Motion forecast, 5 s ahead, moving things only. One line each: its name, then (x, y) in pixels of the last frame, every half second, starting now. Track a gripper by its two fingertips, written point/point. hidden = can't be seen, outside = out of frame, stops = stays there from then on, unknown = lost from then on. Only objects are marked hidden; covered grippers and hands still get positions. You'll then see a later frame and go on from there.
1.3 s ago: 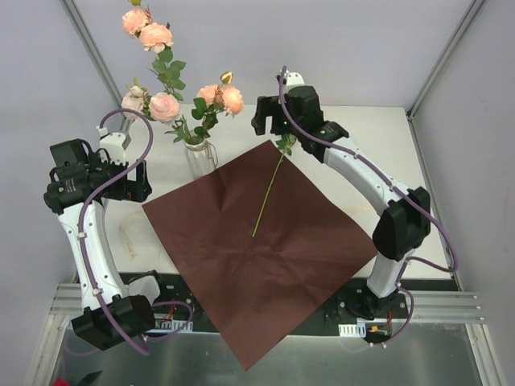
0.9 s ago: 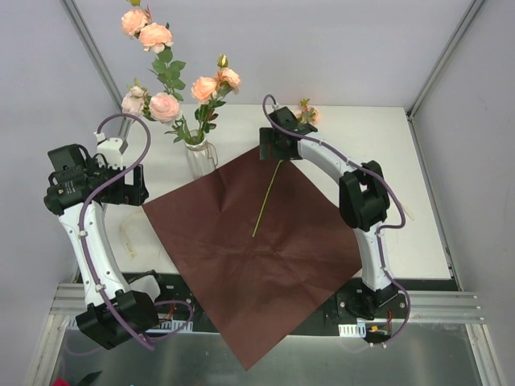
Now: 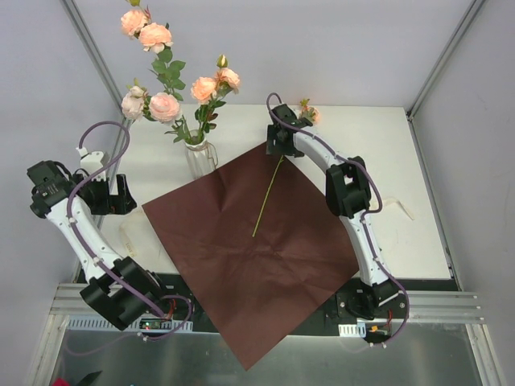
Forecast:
long-stemmed peach rose: (287, 150) (287, 150) (297, 151) (299, 151) (303, 133) (290, 67) (236, 28) (220, 29) (204, 30) (188, 46) (184, 71)
robot's right gripper: (274, 155)/(295, 156) (282, 158)/(290, 158) (295, 161)/(298, 161) (296, 161)/(298, 161) (299, 146)/(299, 146) (299, 69)/(299, 69) (232, 23)/(232, 23) (205, 35)/(205, 35) (198, 41)/(199, 41) (187, 68)/(187, 68) (182, 129)/(201, 114)

